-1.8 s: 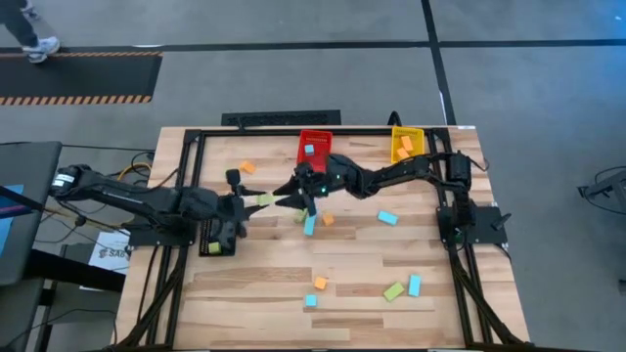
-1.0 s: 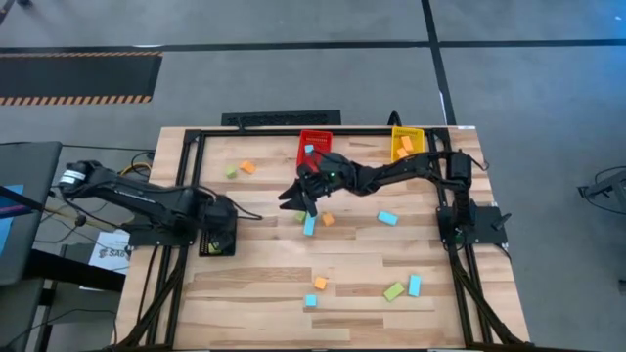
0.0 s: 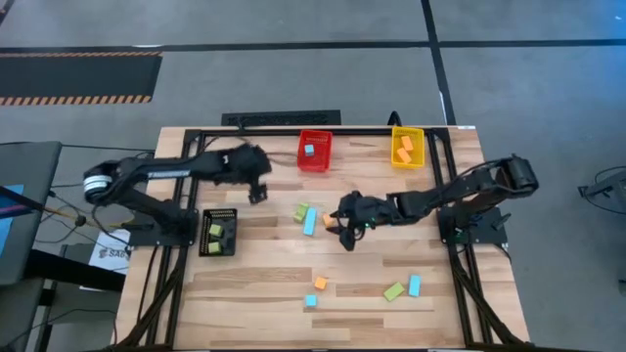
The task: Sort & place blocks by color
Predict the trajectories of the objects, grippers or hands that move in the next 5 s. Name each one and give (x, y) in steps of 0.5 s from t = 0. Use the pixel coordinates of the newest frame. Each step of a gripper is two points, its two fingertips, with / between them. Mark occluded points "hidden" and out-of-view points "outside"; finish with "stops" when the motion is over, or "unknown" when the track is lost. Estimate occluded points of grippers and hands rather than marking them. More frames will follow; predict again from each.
notched green block: (301, 212) (301, 212) hidden hidden hidden hidden (297, 221) (301, 223) (306, 223) (310, 221) (312, 219)
robot's left gripper: (258, 166)/(265, 183) (287, 198)/(287, 214) (293, 192)/(304, 205) (295, 206)/(306, 219) (287, 208)/(297, 222) (289, 215)/(292, 220) (294, 213)/(294, 219) (300, 223)/(300, 229) (305, 222)/(304, 229) (310, 219)/(309, 225) (311, 216)/(310, 223)
robot's right gripper: (326, 230)/(330, 216) (327, 237)/(331, 223) (326, 230)/(330, 217) (325, 230)/(330, 217) (326, 230)/(330, 217) (326, 230)/(331, 217) (323, 229)/(326, 214) (313, 230)/(313, 212) (312, 232)/(313, 206) stops

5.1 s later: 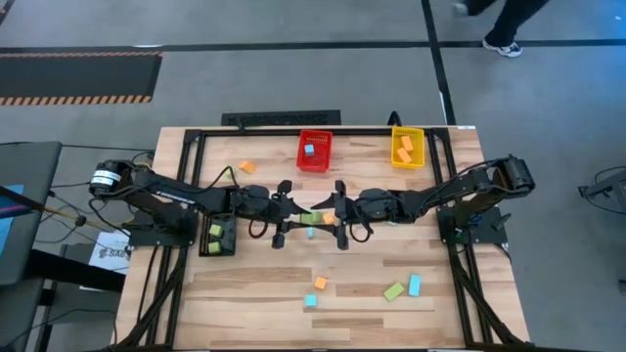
notched green block: (312, 218) (321, 213) (351, 189) (395, 155) (413, 143) (415, 135) (376, 154) (326, 179) (293, 197) (285, 195) (285, 194)
robot's left gripper: (311, 216)/(310, 223) (309, 204)/(309, 222) (280, 179)/(286, 199) (285, 178)/(290, 197) (284, 179)/(290, 197) (282, 178)/(288, 196) (278, 176)/(284, 193) (270, 187)/(273, 202) (280, 194)/(280, 213) (282, 194)/(282, 210) (281, 193)/(282, 201)
robot's right gripper: (311, 226)/(311, 208) (314, 224)/(314, 215) (349, 191)/(352, 183) (392, 154)/(399, 150) (414, 143)/(422, 142) (409, 141)/(416, 140) (378, 141)/(383, 139) (330, 181)/(330, 174) (290, 203)/(288, 196) (287, 195)/(287, 188) (287, 195)/(287, 188)

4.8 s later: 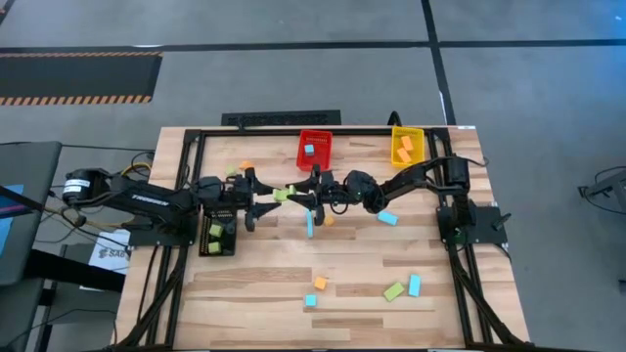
notched green block: (285, 194) (285, 195) (270, 204) (245, 218) (226, 233) (226, 241) stops
robot's left gripper: (281, 192)/(282, 203) (282, 195)/(282, 201) (270, 191)/(271, 198) (212, 216)/(216, 221) (215, 217)/(223, 229) (237, 197)/(243, 212) (288, 206)/(287, 223) (296, 203)/(297, 219) (295, 197)/(296, 213) (294, 199)/(296, 215) (278, 192)/(281, 208)
robot's right gripper: (287, 195)/(287, 187) (287, 200)/(286, 189) (294, 200)/(289, 184) (299, 218)/(295, 201) (303, 226)/(298, 210) (313, 238)/(310, 220) (331, 252)/(333, 231) (322, 226)/(333, 212) (325, 223)/(338, 212) (321, 224)/(332, 212) (331, 218)/(336, 212)

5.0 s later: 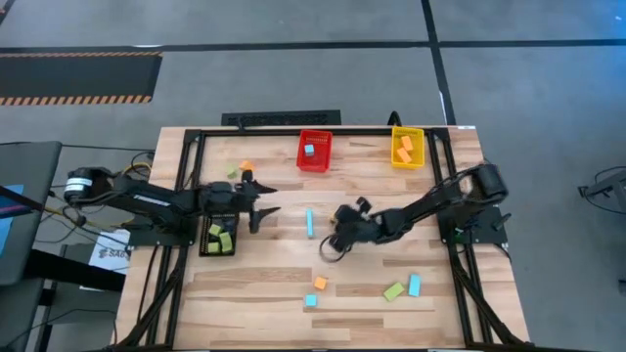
orange cube: (335, 220) hidden hidden hidden hidden (399, 143) (399, 143) (399, 143) (399, 143) (399, 143) hidden
blue rectangular block: (387, 217) (387, 217) (387, 217) (387, 217) (387, 217) (387, 217) hidden (387, 217) (379, 209) (349, 167) (322, 144)
robot's right gripper: (331, 218)/(336, 212) (372, 173)/(377, 169) (401, 149)/(408, 148) (396, 137)/(408, 136) (376, 145)/(388, 141) (367, 214)/(375, 200) (385, 222)/(391, 207) (386, 229)/(390, 214) (378, 219)/(379, 213) (345, 169)/(348, 163) (313, 149)/(316, 145)

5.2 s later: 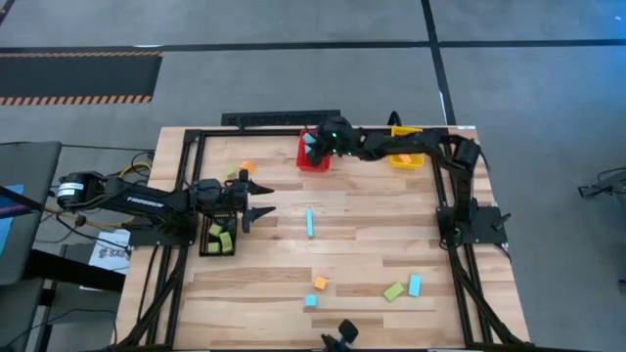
blue rectangular block: (311, 140) (318, 139) hidden (321, 150) stops
green rectangular block: (393, 291) (393, 291) (393, 291) (393, 291) (393, 291) (393, 291) (393, 291) hidden hidden (355, 269) (312, 233)
robot's left gripper: (275, 192)/(276, 208) (274, 194)/(276, 210) (275, 196)/(275, 211) (275, 195)/(275, 211) (275, 195)/(275, 211) (275, 195)/(275, 211) (275, 195)/(276, 211) (275, 195)/(275, 211) (275, 195)/(275, 211) (277, 202)/(274, 219) (281, 225)/(276, 242)
robot's right gripper: (308, 144)/(312, 140) (314, 145)/(323, 138) (325, 152)/(335, 141) (357, 226)/(365, 212) (391, 285)/(406, 275) (392, 295)/(404, 282) (403, 303)/(395, 285) (400, 303)/(389, 286) (396, 298)/(388, 286) (343, 274)/(342, 267) (305, 236)/(305, 230)

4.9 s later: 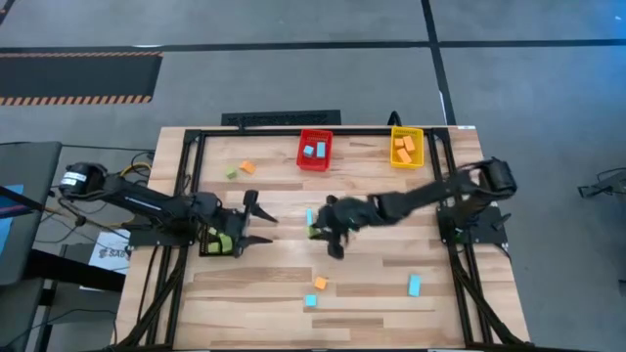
green rectangular block: (316, 232) (294, 236) (291, 238) (291, 238) (259, 232) (227, 226) hidden hidden (229, 226) stops
robot's left gripper: (278, 223)/(273, 241) (288, 230)/(281, 245) (292, 235)/(286, 248) (290, 238)/(290, 240) (269, 225)/(269, 227) (220, 218)/(221, 219) (221, 214)/(225, 222) (238, 174)/(244, 185) (247, 161)/(246, 172) (249, 161)/(244, 171) (247, 167)/(245, 172)
robot's right gripper: (310, 239)/(310, 232) (289, 241)/(288, 236) (287, 243)/(285, 238) (289, 245)/(286, 239) (290, 225)/(286, 214) (288, 222)/(284, 210) (291, 231)/(287, 219) (314, 234)/(313, 218) (339, 246)/(340, 230) (340, 252)/(341, 236) (340, 252)/(341, 236)

